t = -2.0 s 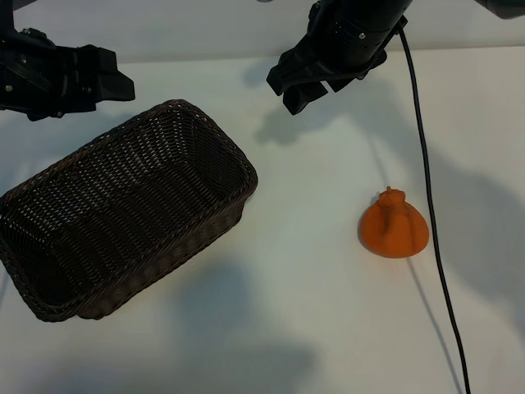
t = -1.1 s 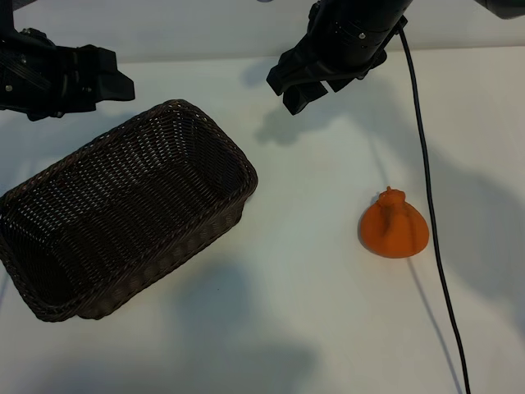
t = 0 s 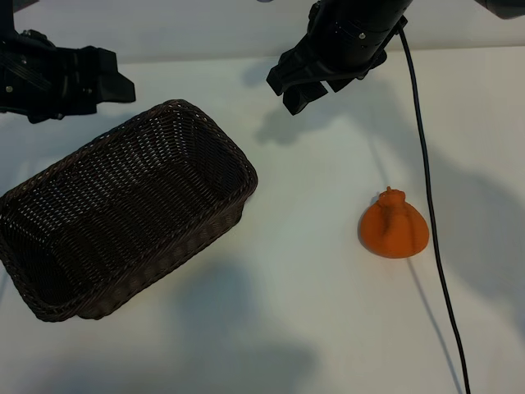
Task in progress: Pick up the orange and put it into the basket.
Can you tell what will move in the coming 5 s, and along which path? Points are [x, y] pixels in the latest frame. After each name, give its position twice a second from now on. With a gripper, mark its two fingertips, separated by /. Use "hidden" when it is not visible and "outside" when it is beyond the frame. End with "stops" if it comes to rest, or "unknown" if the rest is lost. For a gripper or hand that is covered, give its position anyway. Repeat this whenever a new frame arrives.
dark brown wicker basket: [126, 209] [126, 209] [126, 209] [126, 209] [126, 209] [126, 209] [129, 208] [132, 207] [136, 205] [149, 208] [163, 210]
robot's left gripper: [100, 105]/[136, 94] [11, 152]/[57, 138] outside outside outside/[2, 257] outside/[25, 257] [16, 293]/[56, 271] [36, 269]/[47, 262] [37, 267]/[48, 260] [54, 264]/[65, 258] [55, 258]/[65, 253]
robot's right gripper: [293, 105]/[328, 87] [296, 111]/[332, 93] [298, 114]/[333, 95] stops

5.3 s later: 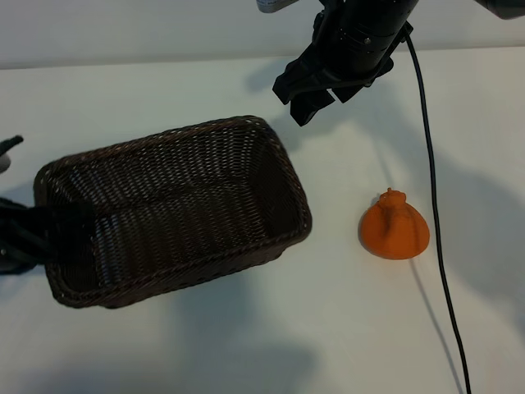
dark brown wicker basket: [172, 212] [179, 192] [178, 180] [171, 169] [175, 157] [188, 164] [198, 171] stops
robot's left gripper: [63, 249]/[73, 245] [67, 231]/[76, 227] [53, 222]/[61, 217] [58, 188]/[66, 184] [72, 176]/[80, 172] [100, 173]/[108, 170] [103, 175]/[111, 172] [105, 178]/[113, 175] [96, 182]/[128, 170] [87, 161]/[119, 149] [47, 149]/[85, 139]

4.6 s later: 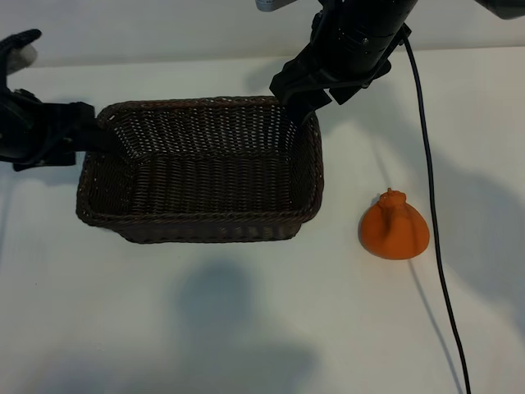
orange with knobby top: [394, 226] [394, 226] [394, 226] [394, 226] [394, 226] [394, 226] [394, 226] [393, 225] [392, 225] [394, 222] [398, 213]
robot's left gripper: [78, 159]/[111, 148] [42, 143]/[80, 133] [38, 121]/[76, 115] [49, 122]/[86, 115] [53, 122]/[89, 114] [53, 122]/[89, 115] [53, 122]/[89, 114] [55, 124]/[91, 117] stops
robot's right gripper: [297, 118]/[333, 100] [296, 118]/[332, 100] [282, 117]/[318, 101] [292, 115]/[330, 101] [337, 101]/[372, 81] [374, 127]/[409, 105] [389, 192]/[422, 173] [373, 210]/[406, 193] [371, 228]/[401, 212] [385, 221]/[388, 220] [398, 205]/[401, 204]

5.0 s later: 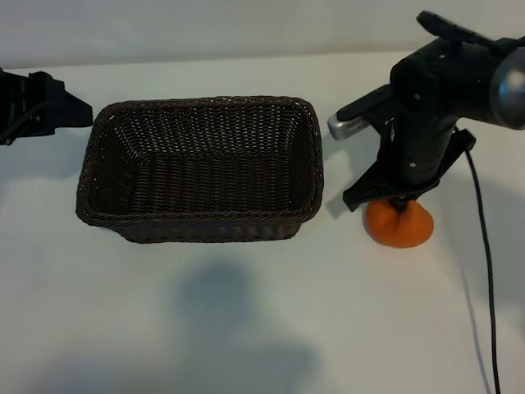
orange with knobby top: [399, 216] [393, 176] [388, 135] [348, 135] [278, 147] [242, 160] [236, 179] [237, 194] stops
robot's right gripper: [397, 208]/[400, 206] [412, 155]/[415, 153] [392, 117]/[395, 115] [350, 116]/[353, 115] [280, 123]/[282, 122] [226, 147]/[228, 145] [227, 166]/[229, 164] [229, 192]/[231, 190] [218, 200]/[241, 182] [208, 172]/[243, 146] [249, 135]/[284, 110]

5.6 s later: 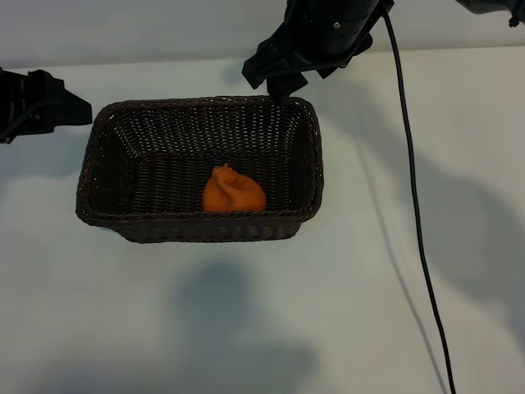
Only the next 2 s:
robot's left gripper: [55, 123]/[91, 116] [53, 119]/[89, 112] [53, 118]/[88, 111] [53, 115]/[89, 106] [53, 113]/[89, 104]
robot's right gripper: [278, 95]/[316, 74] [278, 95]/[316, 74] [274, 102]/[313, 82] stops

